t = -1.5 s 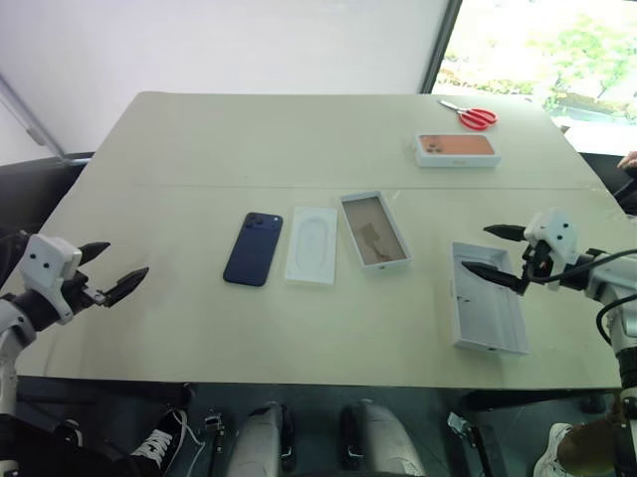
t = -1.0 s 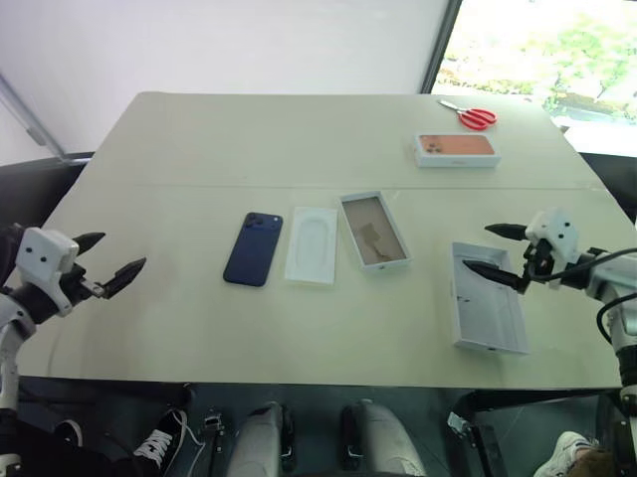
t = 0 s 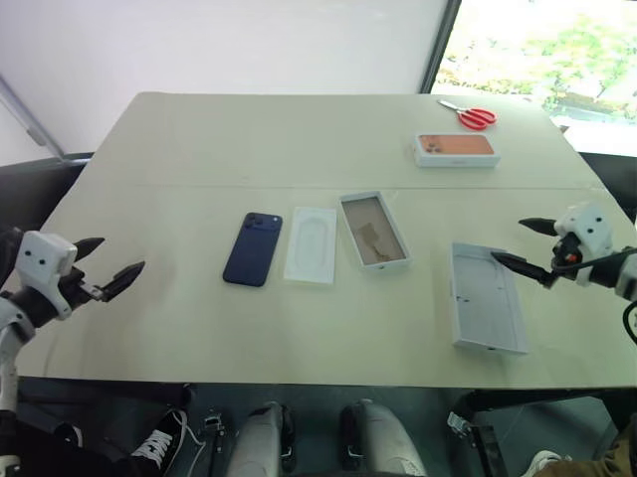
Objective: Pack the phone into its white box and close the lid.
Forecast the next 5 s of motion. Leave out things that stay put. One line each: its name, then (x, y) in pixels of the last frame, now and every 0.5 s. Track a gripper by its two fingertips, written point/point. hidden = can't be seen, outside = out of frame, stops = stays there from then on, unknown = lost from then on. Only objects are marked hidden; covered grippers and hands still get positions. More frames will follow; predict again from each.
white insert tray: (313, 245) (313, 245) (313, 245) (313, 245) (313, 245) (313, 243) (313, 237) (309, 228) (306, 223) (301, 214) (300, 210)
white box base: (376, 233) (376, 233) (376, 233) (376, 233) (376, 233) (376, 233) (376, 233) (376, 233) (376, 233) (369, 232) (355, 234)
left gripper: (105, 238)/(145, 261) (168, 232)/(204, 246) (231, 225)/(262, 232) (276, 232)/(291, 235) (308, 233)/(314, 231) (312, 234)/(315, 230) (301, 234)/(304, 230) (289, 230)/(292, 226) (287, 225)/(290, 221) (281, 216)/(284, 213) (279, 211)/(282, 208)
right gripper: (518, 222)/(490, 253) (457, 220)/(437, 258) (397, 219)/(385, 263) (387, 217)/(373, 262) (386, 217)/(371, 260) (385, 220)/(369, 262) (380, 227)/(367, 269) (374, 240)/(365, 282) (385, 255)/(383, 276) (374, 260)/(372, 272) (363, 258)/(358, 267)

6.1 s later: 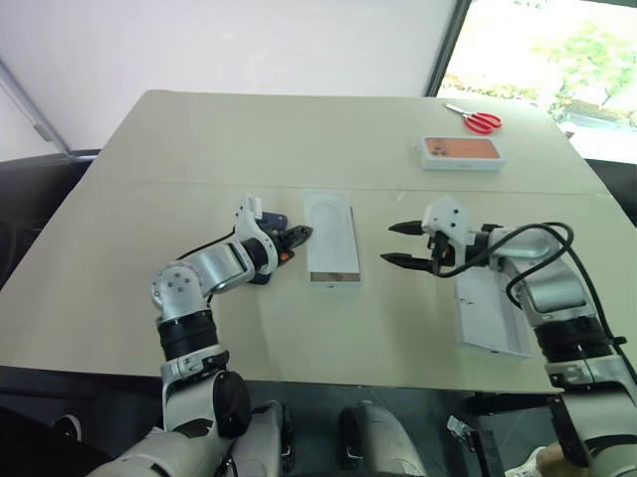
left gripper: (310, 233)/(313, 230) (299, 225)/(304, 220) (287, 217)/(293, 209) (254, 215)/(273, 223) (250, 215)/(275, 226) (275, 225)/(290, 228) (299, 235)/(305, 231) (259, 226)/(276, 229) (252, 234)/(263, 232) (249, 238)/(255, 233) (254, 249)/(261, 243)
right gripper: (388, 229)/(379, 255) (373, 219)/(365, 241) (356, 207)/(349, 223) (330, 237)/(329, 240) (332, 243)/(331, 246) (350, 231)/(349, 233) (367, 219)/(366, 221) (338, 218)/(337, 221) (303, 236)/(302, 239) (276, 250)/(275, 254) (278, 250)/(277, 254)

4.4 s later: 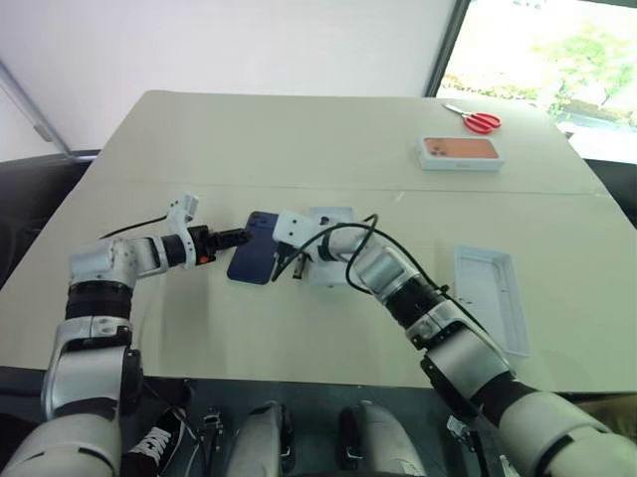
dark blue phone: (254, 248) (255, 248) (257, 248) (256, 245) (253, 238) (251, 231) (250, 233) (253, 227) (275, 209) (325, 226) (364, 245)
white insert tray: (331, 244) (331, 244) (331, 244) (331, 244) (327, 244) (326, 244) (327, 244) (337, 247) (362, 256) stops
white box base: (332, 248) (332, 248) (332, 248) (332, 248) (327, 248) (326, 248) (327, 247) (337, 249) (362, 258) stops
left gripper: (247, 240)/(252, 234) (253, 247)/(260, 241) (258, 257)/(266, 251) (258, 259)/(265, 253) (256, 251)/(262, 246) (256, 243)/(262, 237) (256, 244)/(262, 238) (259, 239)/(265, 233) (281, 222)/(287, 216) (330, 239)/(336, 233) (368, 254)/(375, 248)
right gripper: (276, 250)/(275, 254) (277, 250)/(276, 254) (279, 250)/(278, 254) (279, 248)/(278, 252) (298, 249)/(297, 261) (326, 269)/(326, 291) (326, 270)/(325, 287) (335, 275)/(333, 289) (367, 275)/(361, 293) (406, 230)/(391, 259) (405, 223)/(389, 256)

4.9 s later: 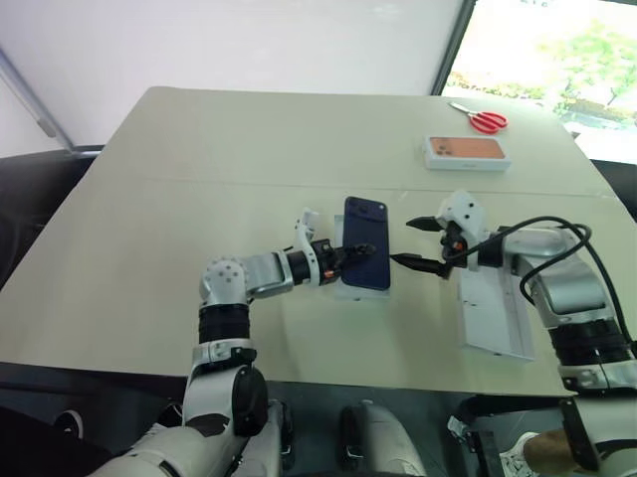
dark blue phone: (365, 243) (359, 249) (361, 251) (363, 253) (360, 255) (357, 255) (357, 255) (359, 255) (362, 256) (365, 257) (368, 257)
left gripper: (369, 254)/(376, 248) (363, 254)/(372, 245) (363, 254)/(381, 240) (366, 254)/(379, 247) (343, 247)/(349, 242) (293, 227)/(297, 224) (290, 229)/(293, 227) (304, 234)/(308, 231) (328, 243)/(331, 241) (336, 251)/(339, 249) (339, 264)/(341, 262)
right gripper: (405, 224)/(389, 256) (405, 222)/(388, 255) (400, 212)/(383, 245) (394, 209)/(377, 241) (393, 210)/(376, 241) (365, 225)/(353, 258) (351, 242)/(348, 250) (369, 241)/(368, 244) (387, 245)/(386, 248) (391, 251)/(390, 253) (395, 263)/(394, 265)

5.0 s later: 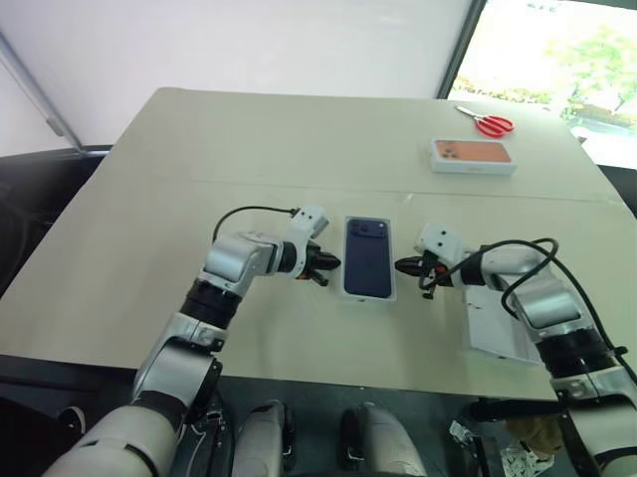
dark blue phone: (368, 257) (391, 262) (425, 271) (426, 269) (418, 265) stops
white box base: (368, 260) (391, 264) (426, 273) (427, 271) (419, 268) stops
white box lid: (501, 305) (514, 314) (518, 317) (513, 312) (510, 307) stops
left gripper: (339, 264)/(341, 262) (361, 263)/(364, 261) (394, 276)/(396, 274) (392, 270)/(395, 268) (345, 231)/(348, 229) (317, 208)/(331, 222) (305, 207)/(324, 232) (301, 200)/(322, 233) (301, 198)/(324, 230) stops
right gripper: (395, 263)/(394, 265) (418, 273)/(417, 275) (453, 282)/(452, 284) (455, 278)/(454, 280) (458, 261)/(457, 263) (461, 242)/(456, 249) (465, 260)/(461, 264) (471, 267)/(467, 270) (468, 269)/(457, 271) (469, 274)/(456, 279) (472, 275)/(464, 288)

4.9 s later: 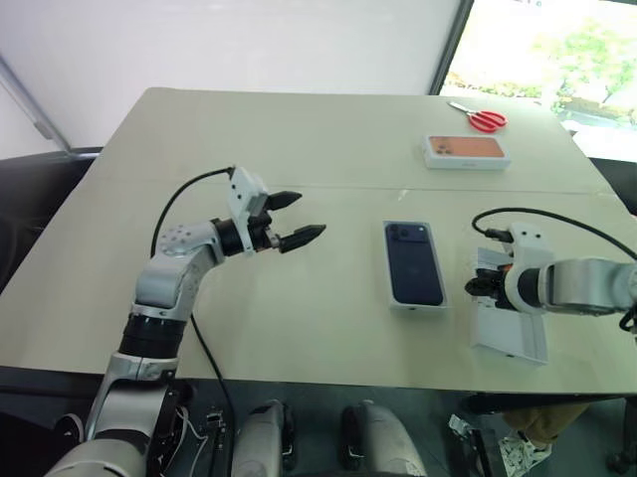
white box lid: (510, 306) (508, 300) (446, 214) (390, 204) (365, 231) (366, 243) (376, 248) (405, 258) (417, 262) (424, 262) (430, 261)
left gripper: (303, 195)/(326, 226) (301, 195)/(325, 226) (296, 191)/(321, 221) (295, 190)/(321, 217) (315, 207)/(326, 218) (344, 227)/(346, 229) (364, 238)/(366, 241) (386, 246)/(389, 248) (368, 250)/(370, 252) (382, 255)/(384, 257) (395, 260)/(398, 262)
right gripper: (475, 276)/(464, 288) (463, 270)/(467, 288) (426, 201)/(423, 204) (384, 197)/(379, 193) (363, 221)/(357, 217) (370, 236)/(356, 220) (436, 168)/(407, 176) (444, 187)/(435, 192) (438, 226)/(436, 229) (448, 242)/(446, 244) (459, 258)/(457, 260)

